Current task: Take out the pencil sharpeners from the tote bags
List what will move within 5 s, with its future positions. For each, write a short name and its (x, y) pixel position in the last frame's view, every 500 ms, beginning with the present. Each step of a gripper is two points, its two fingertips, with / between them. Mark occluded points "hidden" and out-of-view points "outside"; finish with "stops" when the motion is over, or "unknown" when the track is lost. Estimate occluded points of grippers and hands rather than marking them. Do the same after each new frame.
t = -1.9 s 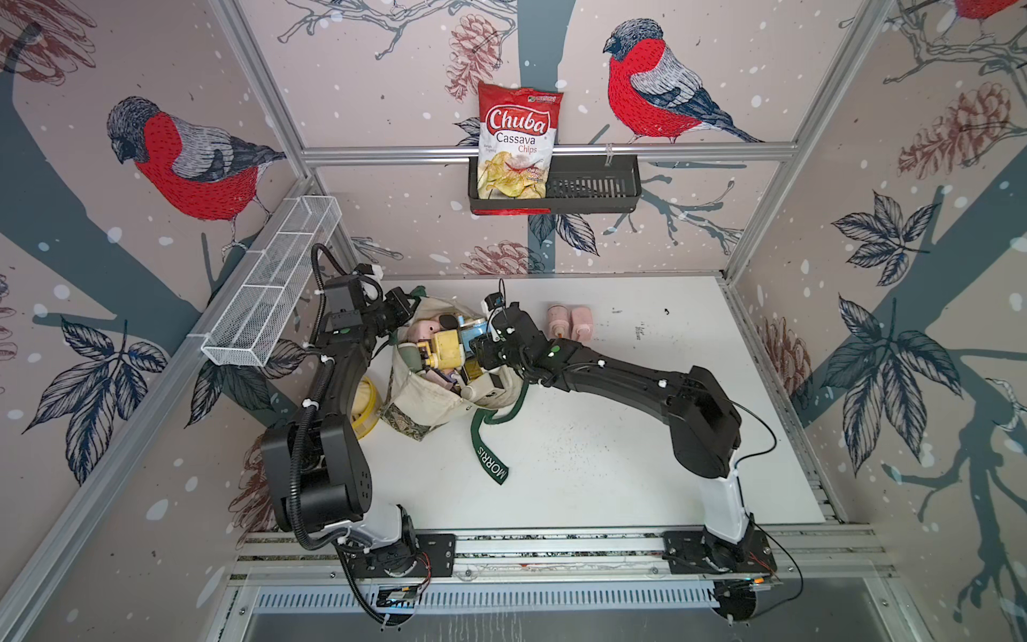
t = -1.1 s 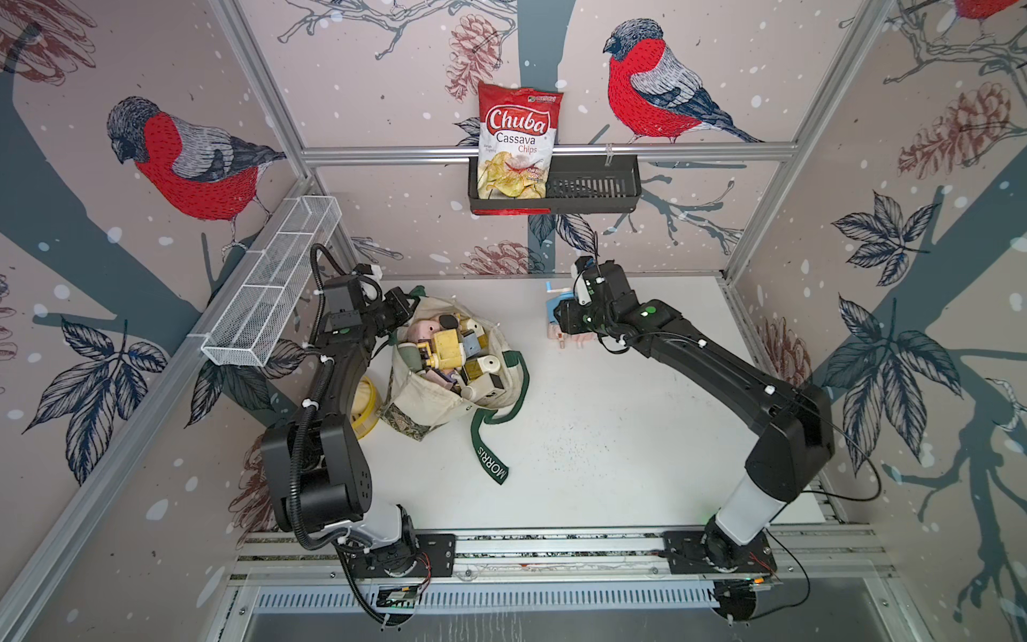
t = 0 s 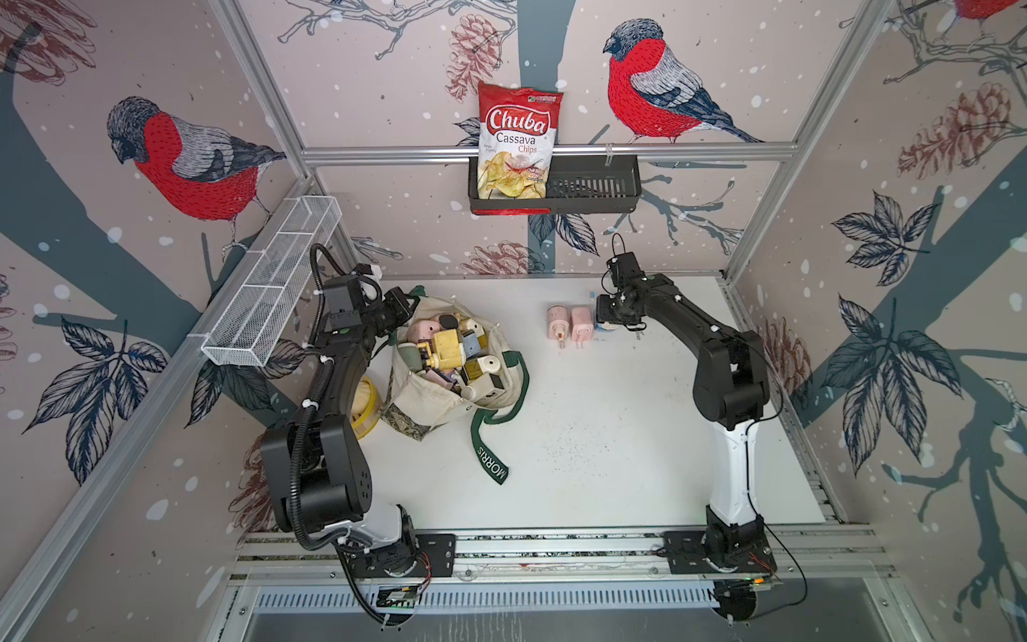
robot's right gripper: (598, 317)/(618, 318) (596, 322)/(615, 323) (598, 324)/(618, 325) (596, 325)/(618, 326) (596, 324)/(621, 324) (589, 316)/(616, 314) (482, 333)/(511, 324) (433, 347)/(465, 338) (432, 353)/(463, 346) (436, 351)/(460, 345) (445, 341)/(461, 336)

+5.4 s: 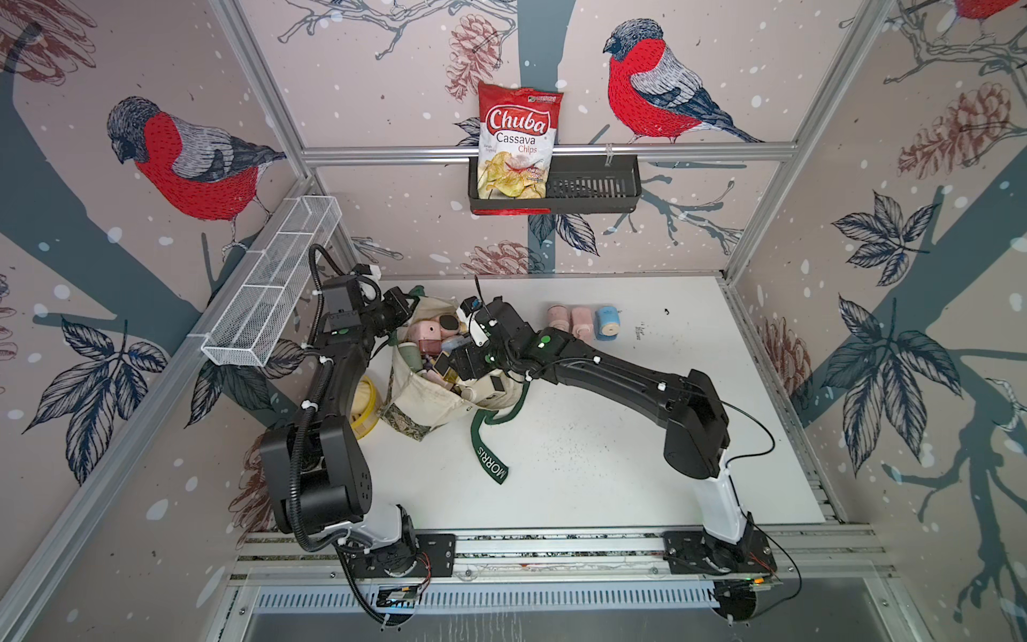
yellow pencil sharpener: (448, 364) (456, 371) (452, 363) (448, 355) (450, 348) (456, 341) (470, 335) (527, 312) (618, 297) (643, 313) (641, 319)
robot's right gripper: (449, 361)/(476, 348) (478, 373)/(502, 350) (459, 384)/(482, 351) (449, 370)/(469, 345) (444, 361)/(470, 333) (446, 355)/(464, 335) (456, 347)/(473, 330) (517, 320)/(536, 308) (611, 295)/(635, 294) (644, 304)/(666, 310) (627, 310)/(647, 314)

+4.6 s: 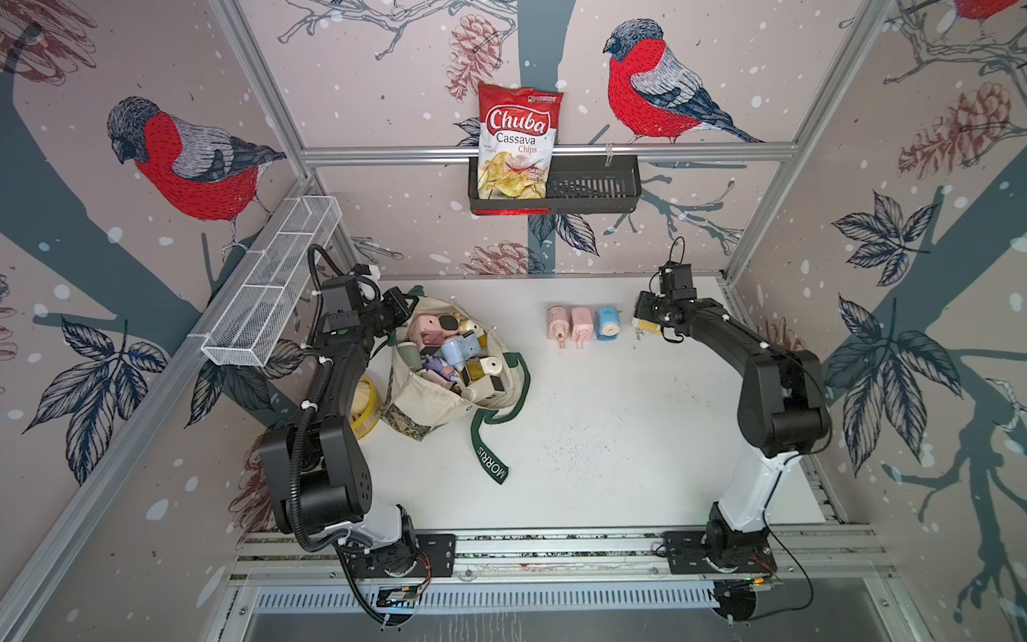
green pencil sharpener: (411, 356) (411, 356) (411, 356) (411, 356) (411, 356) (411, 356) (411, 356) (414, 354) (428, 347) (438, 344) (439, 345)
pink pencil sharpener: (427, 331) (427, 331) (427, 331) (427, 331) (427, 331) (427, 331) (427, 331) (433, 330) (457, 326) (472, 327) (470, 328)
robot's left gripper: (417, 298)/(417, 298) (417, 298)/(417, 298) (417, 298)/(417, 298) (417, 298)/(417, 298) (417, 298)/(417, 298) (416, 297)/(416, 297) (416, 297)/(416, 297) (417, 297)/(417, 297) (439, 296)/(439, 296) (477, 290)/(477, 290) (465, 286)/(465, 286)
robot's right gripper: (638, 305)/(660, 311) (624, 313)/(644, 317) (620, 313)/(642, 316) (618, 308)/(648, 311) (513, 330)/(538, 318) (482, 341)/(504, 327) (491, 339)/(515, 322) (487, 338)/(494, 333) (507, 350)/(508, 349) (511, 375)/(512, 374) (511, 378)/(534, 362)

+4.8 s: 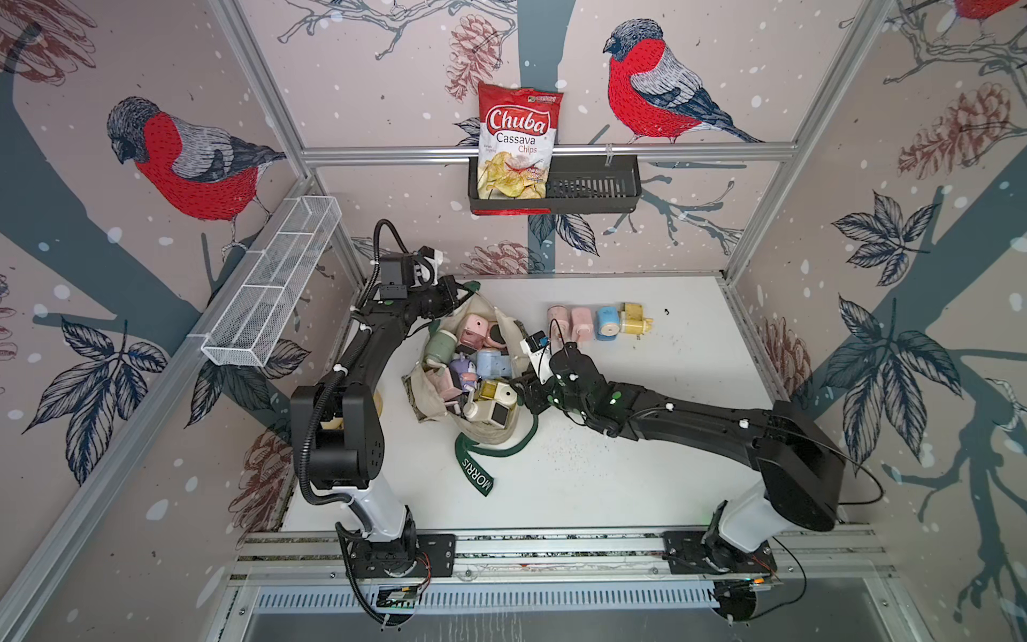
green pencil sharpener: (441, 347) (436, 343) (435, 342) (433, 342) (433, 342) (432, 342) (435, 342) (448, 340) (467, 329) (507, 310) (619, 296)
pink pencil sharpener: (473, 331) (464, 324) (460, 324) (457, 324) (456, 324) hidden hidden (454, 323) stops
robot's left gripper: (472, 290)/(472, 290) (461, 285)/(461, 285) (458, 284)/(458, 284) (456, 284)/(456, 284) stops
robot's right gripper: (511, 382)/(523, 375) (497, 373)/(519, 350) (443, 355)/(466, 335) (439, 357)/(460, 329) (432, 351)/(450, 320) (422, 360)/(433, 329) (428, 355)/(437, 334) (441, 348)/(454, 328) (456, 341)/(470, 322) (502, 309)/(520, 293) (613, 284)/(637, 282)

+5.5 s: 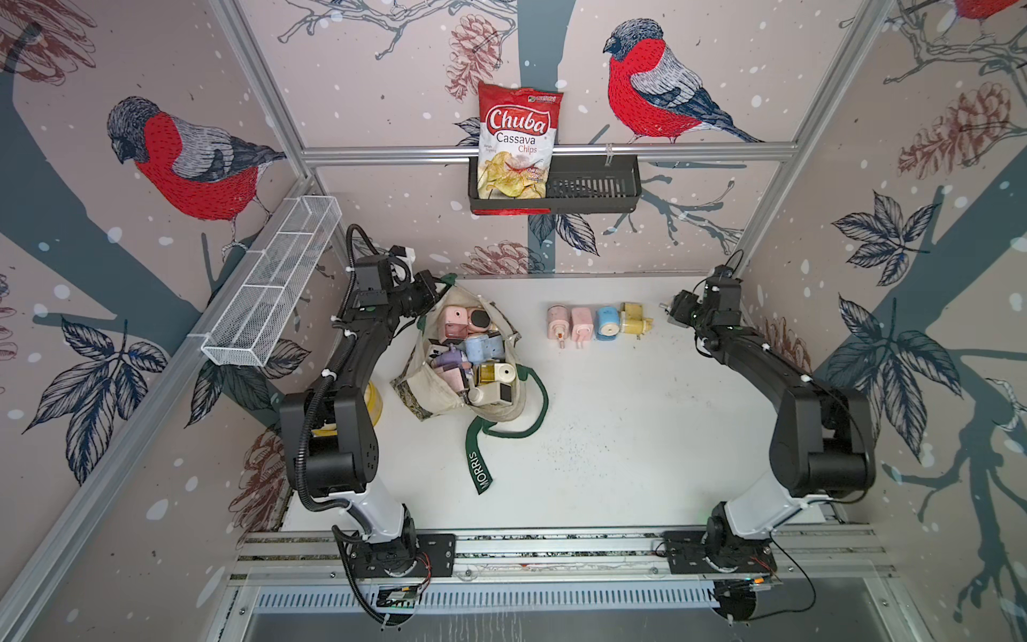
green pencil sharpener: (682, 307) (676, 315) (668, 318) (664, 316) hidden hidden hidden hidden (663, 316) stops
robot's right gripper: (677, 299)/(701, 308) (673, 303)/(695, 313) (664, 306)/(684, 316) (659, 306)/(680, 315) (653, 302)/(680, 313) (661, 293)/(690, 306) (591, 292)/(619, 297) (494, 322)/(520, 315) (450, 340)/(474, 333) (439, 335)/(471, 329) (439, 325)/(470, 320)

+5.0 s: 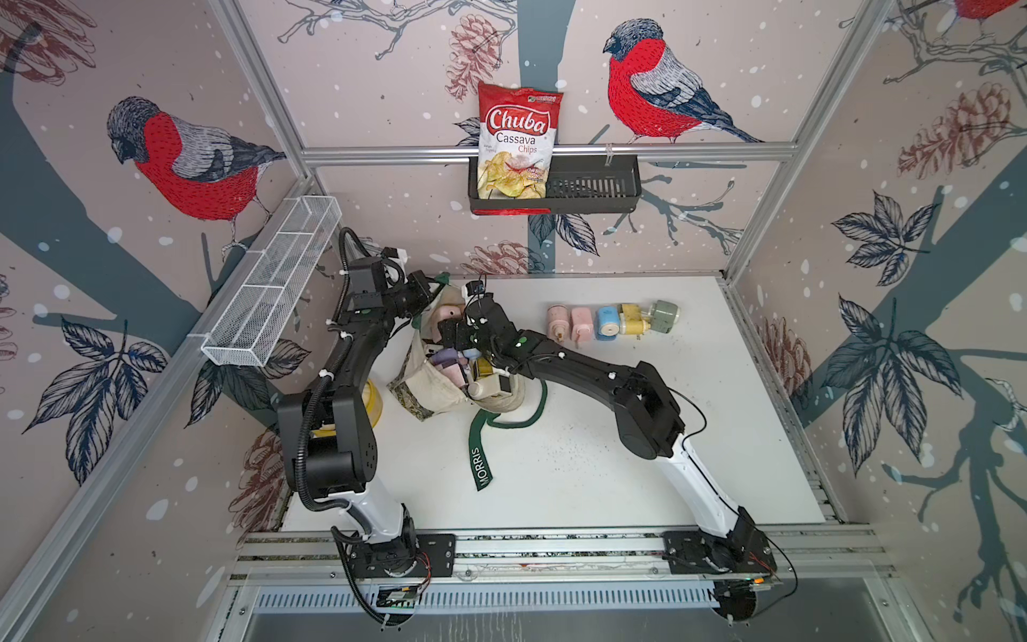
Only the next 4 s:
pink pencil sharpener: (449, 321) (446, 321) (455, 326) (463, 332) (472, 337) (483, 348) (489, 354) (485, 353) hidden
robot's right gripper: (440, 325)/(470, 320) (431, 323)/(458, 318) (434, 321)/(452, 317) (448, 324)/(468, 316) (464, 348)/(483, 335) (476, 360)/(495, 347) (482, 378)/(506, 358) (479, 373)/(505, 350) (471, 362)/(495, 343)

